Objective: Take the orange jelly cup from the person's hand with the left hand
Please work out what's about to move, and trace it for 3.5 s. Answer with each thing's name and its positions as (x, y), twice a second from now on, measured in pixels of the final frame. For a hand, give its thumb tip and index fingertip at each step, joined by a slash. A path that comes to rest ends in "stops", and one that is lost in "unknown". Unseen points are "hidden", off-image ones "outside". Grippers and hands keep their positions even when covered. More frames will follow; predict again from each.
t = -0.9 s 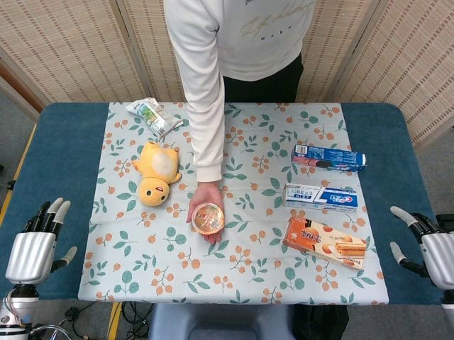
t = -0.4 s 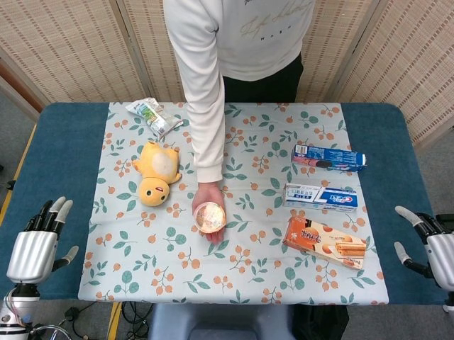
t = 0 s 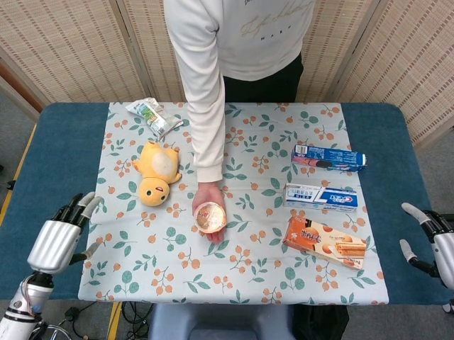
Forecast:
orange jelly cup: (210, 217) (209, 217) (210, 217) (211, 218) (208, 218) (182, 220) (162, 227) (156, 227)
left robot hand: (98, 243)/(101, 198) (152, 244)/(177, 206) (183, 239)/(218, 206) (195, 236)/(230, 205) (196, 232)/(221, 206) (170, 235)/(191, 209) (151, 242)/(172, 216) (142, 241)/(165, 206)

